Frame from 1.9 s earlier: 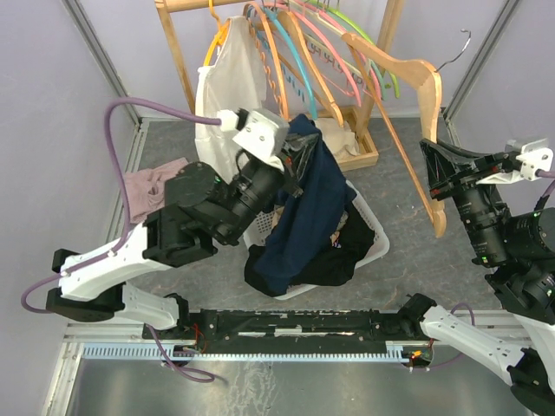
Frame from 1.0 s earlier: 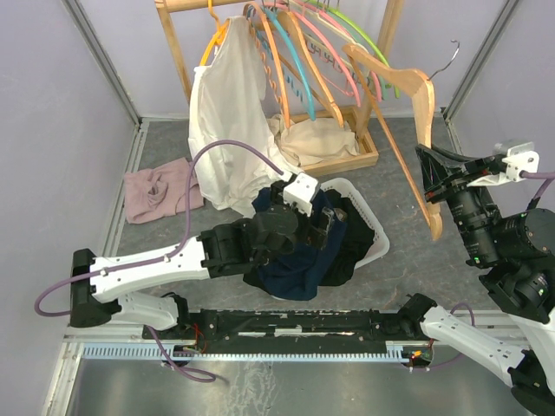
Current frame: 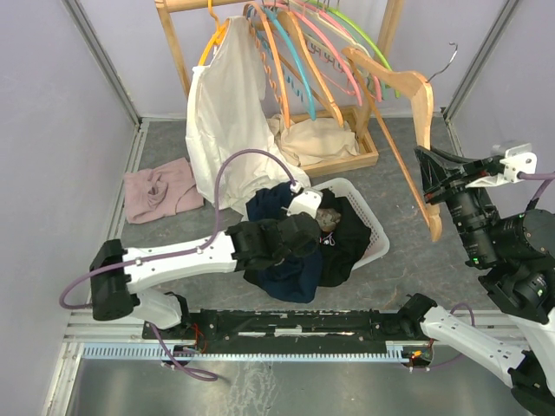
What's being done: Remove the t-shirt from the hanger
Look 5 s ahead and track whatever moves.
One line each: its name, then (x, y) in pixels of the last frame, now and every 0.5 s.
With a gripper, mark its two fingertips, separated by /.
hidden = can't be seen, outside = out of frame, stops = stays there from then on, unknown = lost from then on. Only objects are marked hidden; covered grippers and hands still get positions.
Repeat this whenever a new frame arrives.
navy t-shirt: (285, 244) (282, 225) (290, 201) (297, 235) (297, 250) (306, 252) (307, 251) (307, 251) (305, 248) stops
black printed t-shirt: (321, 242) (328, 227) (331, 248) (328, 251) (329, 250) stops
wooden hanger: (406, 127) (411, 127) (412, 128) (412, 128) (411, 128) (404, 128) (397, 127) (395, 121) (362, 107) (325, 98) (313, 76)
robot's left gripper: (298, 231)/(301, 232) (286, 186)/(289, 187) (293, 160)/(296, 163) (310, 191)/(313, 193) (313, 210)/(316, 211) (328, 233)/(330, 234) (327, 231)/(335, 235) (313, 215)/(334, 227) (288, 200)/(311, 210) (259, 192)/(283, 198) (251, 191)/(275, 196)
robot's right gripper: (419, 144)/(420, 144) (424, 147)/(425, 146) (425, 147)/(426, 147) (424, 148)/(426, 147) (423, 147)/(425, 147) (417, 145)/(418, 145) (409, 144)/(410, 143) (409, 140)/(411, 139) (382, 126)/(384, 126) (341, 112)/(342, 111) (324, 86)/(325, 85)

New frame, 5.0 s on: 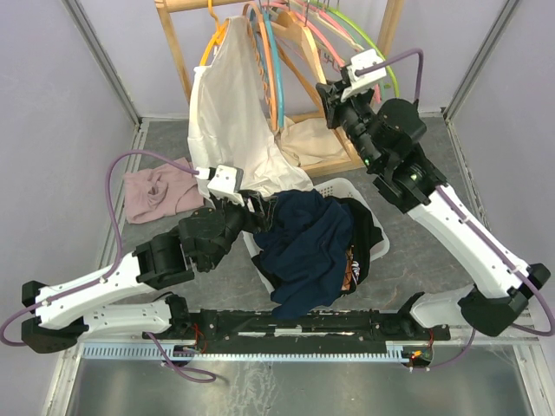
wooden hanger: (312, 74) (304, 60) (301, 51) (297, 49) (300, 60) stops
robot's left gripper: (251, 191)/(275, 196) (250, 190)/(274, 196) (241, 187)/(266, 192) (235, 186)/(260, 190) (231, 177)/(257, 182) (219, 168)/(247, 170) (198, 174)/(229, 172) (174, 166)/(208, 159) (180, 139)/(220, 133) (164, 105)/(204, 96) (208, 96)/(244, 96)
robot's right gripper: (322, 83)/(323, 82) (317, 63)/(318, 62) (307, 54)/(308, 54) (297, 51)/(298, 50) (295, 61)/(296, 60) (307, 69)/(323, 63) (327, 58)/(349, 49) (316, 77)/(337, 66) (327, 85)/(355, 71) (336, 95)/(365, 80) (317, 96)/(344, 81)

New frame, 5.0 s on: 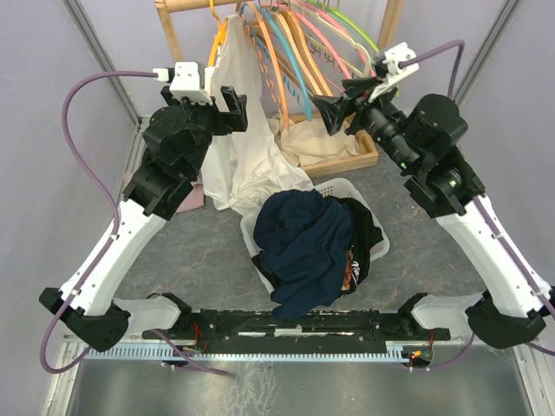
white t-shirt: (245, 132) (255, 138) (262, 140) (258, 128) (257, 123) (258, 132) (256, 126) (255, 121) (255, 119) (260, 120) (270, 122)
yellow plastic hanger: (221, 46) (232, 48) (243, 48) (241, 49) (240, 49) (237, 49) (238, 48) (239, 47) (241, 47) (246, 46) (258, 44)
robot's left gripper: (208, 96)/(245, 96) (240, 98)/(272, 104) (261, 95)/(286, 100) (266, 101)/(292, 107) (262, 131)/(286, 138) (260, 132)/(284, 139) (266, 136)/(289, 144) (268, 137)/(291, 146) (262, 141)/(286, 148) (234, 149)/(260, 153) (226, 153)/(253, 155)
robot's right gripper: (316, 96)/(343, 81) (299, 83)/(324, 69) (317, 85)/(344, 72) (313, 84)/(339, 70) (279, 77)/(302, 62) (257, 79)/(276, 66) (251, 80)/(270, 68) (250, 81)/(261, 75) (256, 75)/(259, 74) (264, 68)/(267, 67) (277, 59)/(281, 58)

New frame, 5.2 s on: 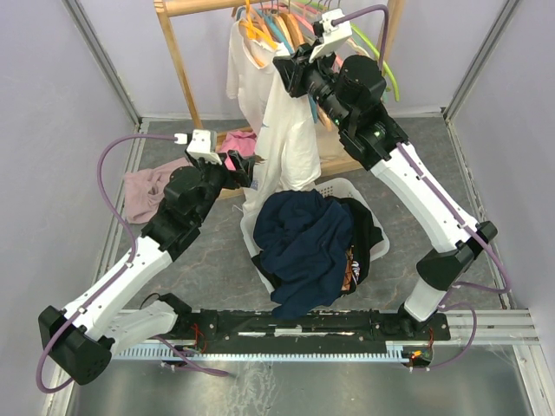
white t-shirt: (275, 123) (268, 115) (287, 126) (318, 143) (319, 156) (318, 158) (317, 160) (318, 164) stops
yellow plastic hanger: (263, 43) (254, 34) (275, 55) (322, 74) (323, 86) (322, 88) (321, 91) (320, 100) (320, 101) (320, 101) (316, 106)
robot's left gripper: (226, 154)/(253, 156) (223, 155)/(250, 157) (222, 134)/(250, 135) (237, 99)/(266, 102) (261, 78)/(288, 87) (278, 78)/(304, 87) (298, 82)/(305, 84) (304, 94)/(304, 94) (318, 113)/(319, 114) (286, 101)/(308, 111) (297, 83)/(323, 97)
robot's right gripper: (277, 57)/(280, 56) (269, 46)/(272, 44) (300, 83)/(303, 81) (365, 117)/(368, 114) (359, 128)/(362, 126) (357, 128)/(360, 125) (354, 130)/(358, 128) (347, 137)/(350, 134) (346, 135)/(350, 133) (348, 135)/(351, 133) (344, 139)/(347, 137)

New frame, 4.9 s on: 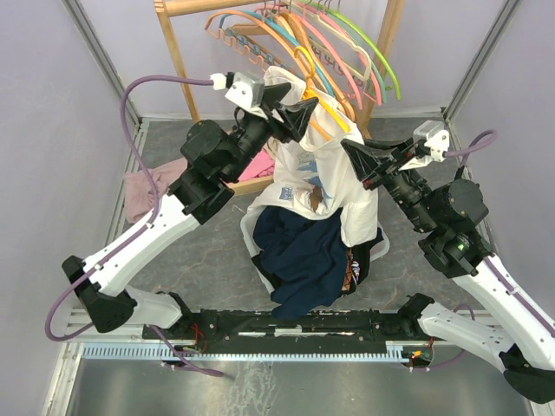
white t-shirt: (317, 166) (316, 172) (316, 171) (314, 165) (311, 157) (307, 158) (302, 163) (302, 167) (302, 175) (303, 177) (305, 180)
yellow plastic hanger: (317, 104) (309, 113) (308, 113) (306, 106) (299, 94) (300, 92) (303, 92) (304, 98) (299, 117) (307, 125) (316, 132)
robot's left gripper: (292, 85)/(317, 98) (304, 80)/(325, 92) (310, 82)/(311, 83) (302, 75)/(303, 76) (291, 57)/(292, 58) (287, 55)/(288, 56) (278, 45)/(280, 46) (283, 53)/(284, 53) (282, 74)/(283, 74) (290, 85)/(291, 85) (310, 95)/(312, 96)
robot's right gripper: (345, 138)/(348, 136) (340, 143)/(343, 141) (340, 144)/(343, 142) (339, 151)/(359, 136) (353, 166)/(373, 153) (362, 178)/(362, 178) (358, 196)/(358, 196) (355, 195)/(369, 190) (371, 161)/(390, 156) (377, 131)/(397, 123) (334, 132)/(352, 121)

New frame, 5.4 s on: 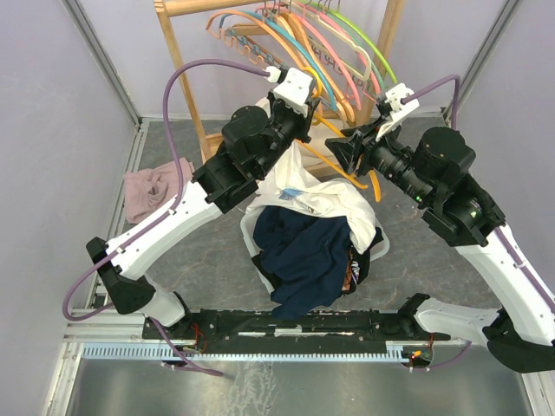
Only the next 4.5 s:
white t-shirt: (307, 182) (306, 181) (305, 181) (304, 177) (304, 174) (304, 173) (304, 165) (281, 140) (286, 127) (286, 134)
yellow plastic hanger: (323, 139) (322, 140) (324, 143) (332, 137) (335, 133) (339, 133) (350, 132) (375, 138) (390, 145) (402, 150)
robot's left gripper: (317, 97)/(318, 98) (317, 98)/(318, 98) (311, 94)/(325, 103) (268, 118)/(294, 132) (275, 144)/(308, 156) (285, 145)/(307, 150) (291, 131)/(291, 131) (273, 77)/(273, 77) (276, 33)/(276, 33) (279, 47)/(279, 47)
robot's right gripper: (328, 140)/(340, 132) (333, 140)/(336, 138) (338, 142)/(339, 141) (346, 139)/(347, 138) (349, 137)/(350, 136) (353, 138)/(355, 137) (367, 141)/(368, 140) (398, 153)/(400, 152) (410, 162)/(412, 161) (422, 168)/(424, 167)

